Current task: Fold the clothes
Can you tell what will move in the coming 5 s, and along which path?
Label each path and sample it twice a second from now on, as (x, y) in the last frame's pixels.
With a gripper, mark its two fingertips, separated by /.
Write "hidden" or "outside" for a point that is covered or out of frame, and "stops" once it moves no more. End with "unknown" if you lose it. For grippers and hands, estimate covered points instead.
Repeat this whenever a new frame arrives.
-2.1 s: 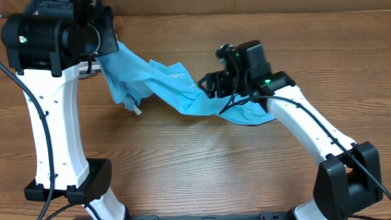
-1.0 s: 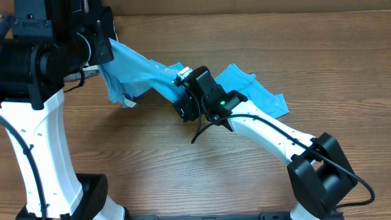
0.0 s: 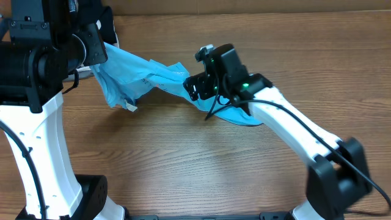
light blue t-shirt: (180, 87) (180, 90) (180, 91) (182, 91) (180, 85) (179, 77) (186, 79) (198, 94) (201, 96) stops
robot's left gripper: (87, 45)/(87, 45) (89, 45)/(89, 45) (88, 45)/(89, 45) (98, 45)/(98, 45) (94, 47)/(95, 47) (90, 49)/(91, 49) (78, 52)/(80, 52) (77, 56)/(86, 54) (152, 84)/(168, 82) (193, 102)/(208, 106) (195, 104)/(208, 110)
robot's right gripper: (185, 85)/(208, 76) (185, 88)/(208, 80) (179, 98)/(203, 88) (179, 97)/(202, 88) (199, 79)/(220, 74) (211, 68)/(232, 65) (240, 58)/(263, 59) (250, 60)/(277, 65) (249, 55)/(276, 62) stops

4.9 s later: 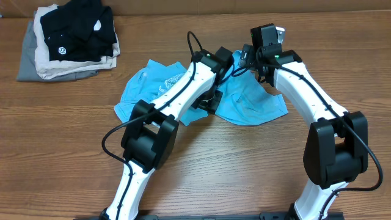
light blue t-shirt: (202, 95) (202, 95) (202, 95) (202, 92) (193, 84) (187, 96) (183, 99) (176, 105) (141, 128) (126, 149) (138, 147)
robot's left gripper: (194, 105)/(208, 110) (193, 106)/(207, 111) (194, 111)/(202, 114) (181, 112)/(181, 112) (157, 55)/(157, 55) (128, 51)/(129, 51) (130, 43)/(130, 43) (127, 55)/(127, 55) (69, 91)/(69, 91) (65, 87)/(66, 87) (90, 77)/(92, 77)
robot's right gripper: (248, 56)/(275, 63) (247, 58)/(274, 65) (246, 59)/(273, 66) (243, 61)/(270, 68) (232, 57)/(259, 64) (211, 47)/(230, 56) (176, 85)/(195, 71) (161, 94)/(182, 80) (188, 70)/(188, 70) (210, 77)/(222, 76) (167, 124)/(185, 121)

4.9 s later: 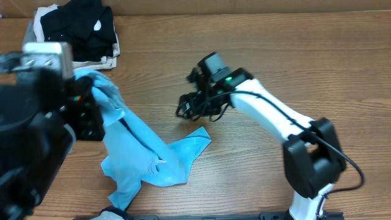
light blue t-shirt: (138, 147) (138, 147) (138, 147) (137, 147) (137, 147) (138, 142) (162, 114) (213, 67) (237, 57) (233, 74) (229, 92)
robot's left gripper: (85, 79)/(88, 79) (88, 77)/(90, 77) (86, 78)/(89, 77) (86, 77)/(88, 77) (85, 77)/(89, 77) (86, 77)/(89, 77) (115, 48)/(115, 48) outside (144, 52)/(152, 53) (165, 95)/(180, 95) (176, 106)/(194, 108)
robot's right gripper: (176, 116)/(195, 113) (154, 152)/(161, 150) (161, 154)/(168, 153) (168, 167)/(193, 164) (169, 174)/(169, 174) (194, 155)/(194, 155) (211, 103)/(211, 103) (315, 26)/(315, 26) (324, 62)/(324, 62) (303, 106)/(329, 125) (298, 95)/(322, 115)

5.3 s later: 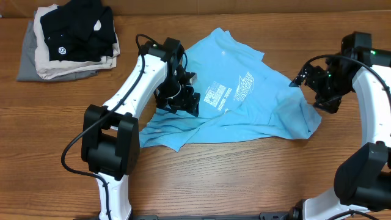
light blue t-shirt: (227, 101) (227, 101) (227, 101) (227, 101) (227, 101) (232, 104) (237, 108) (241, 111) (238, 110) (211, 97) (173, 86)
robot's left gripper: (175, 112)/(197, 114) (185, 98)/(197, 100) (192, 101)/(193, 101) (191, 104)/(191, 104) (190, 105)/(190, 105) (169, 100)/(169, 100) (168, 77)/(174, 76) (209, 78)/(218, 81) (209, 90)/(209, 90) (177, 71)/(177, 71) (139, 69)/(150, 64)
robot's right gripper: (289, 86)/(312, 104) (278, 86)/(302, 103) (283, 92)/(302, 106) (287, 115)/(310, 132) (310, 125)/(310, 125) (348, 139)/(348, 139) (348, 140)/(364, 166) (325, 111)/(336, 128) (291, 111)/(297, 118) (287, 111)/(301, 126) (286, 101)/(304, 120)

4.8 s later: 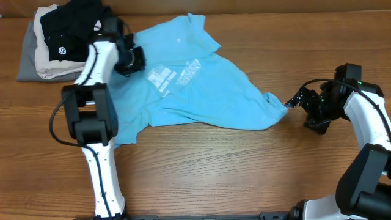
light blue t-shirt: (174, 86) (171, 86) (171, 86) (178, 91) (180, 92) (180, 92) (180, 92) (181, 92) stops
robot's left gripper: (142, 68)/(143, 67) (143, 71)/(163, 61) (145, 72)/(166, 63) stops
robot's right gripper: (286, 105)/(304, 123) (274, 102)/(289, 116) (272, 115)/(272, 115) (301, 115)/(311, 123) (286, 109)/(308, 126) (292, 109)/(307, 119) (289, 118)/(296, 122) (319, 127)/(319, 127) (336, 127)/(340, 130) (298, 101)/(319, 118) (253, 79)/(277, 88)

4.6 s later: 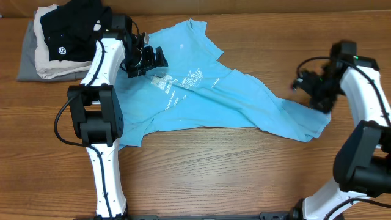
light blue t-shirt: (183, 91) (183, 91) (183, 91) (184, 91) (183, 91) (186, 97) (192, 104) (196, 106) (198, 106) (199, 106) (202, 107)
robot's left gripper: (145, 73)/(166, 65) (145, 74)/(166, 65) (145, 74)/(166, 65) (145, 74)/(166, 65) (144, 75)/(166, 66) (141, 80)/(163, 70) (137, 83)/(159, 74) (141, 77)/(164, 71) (144, 77)/(168, 71) stops
robot's right gripper: (286, 86)/(308, 103) (252, 84)/(276, 92) (263, 93)/(272, 95) (275, 87)/(275, 87) (284, 109)/(285, 109) (282, 142)/(282, 142) (280, 170)/(288, 176) (286, 123)/(297, 136) (298, 128)/(298, 128) (303, 119)/(303, 119) (334, 112)/(334, 112)

